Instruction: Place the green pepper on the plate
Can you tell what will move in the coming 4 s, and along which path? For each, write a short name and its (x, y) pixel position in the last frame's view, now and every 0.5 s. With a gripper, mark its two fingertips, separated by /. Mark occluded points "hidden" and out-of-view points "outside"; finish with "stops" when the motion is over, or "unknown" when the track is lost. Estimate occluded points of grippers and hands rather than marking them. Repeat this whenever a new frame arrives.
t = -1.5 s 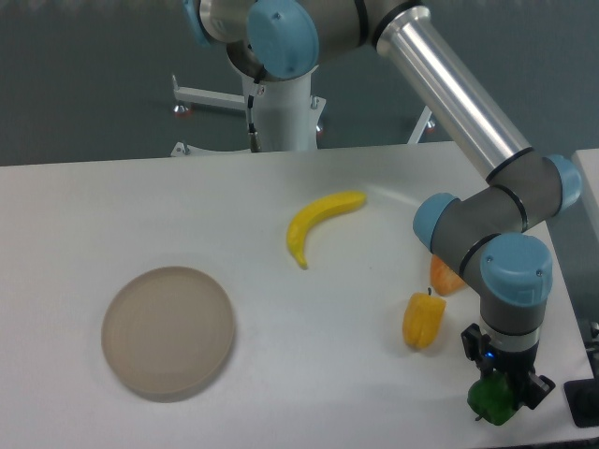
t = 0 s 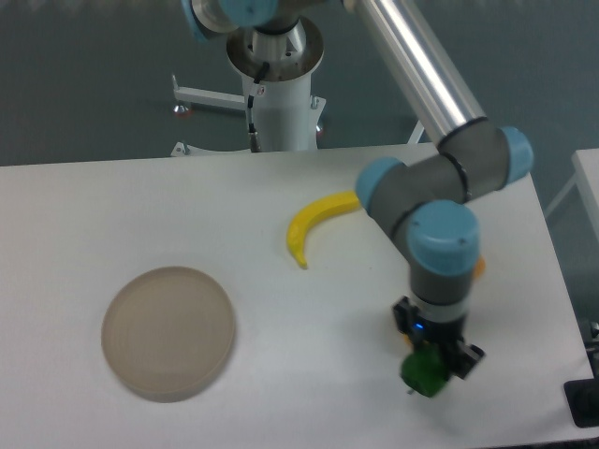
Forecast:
green pepper: (426, 369) (318, 327) (262, 329) (206, 330) (175, 331) (174, 329) (173, 328) stops
robot gripper: (416, 346)/(452, 374) (306, 305)/(340, 326) (249, 308)/(283, 328) (193, 312)/(225, 329) (160, 313)/(194, 329) (157, 313)/(193, 329) (153, 313)/(193, 328) (160, 307)/(206, 327) (164, 303)/(213, 326)

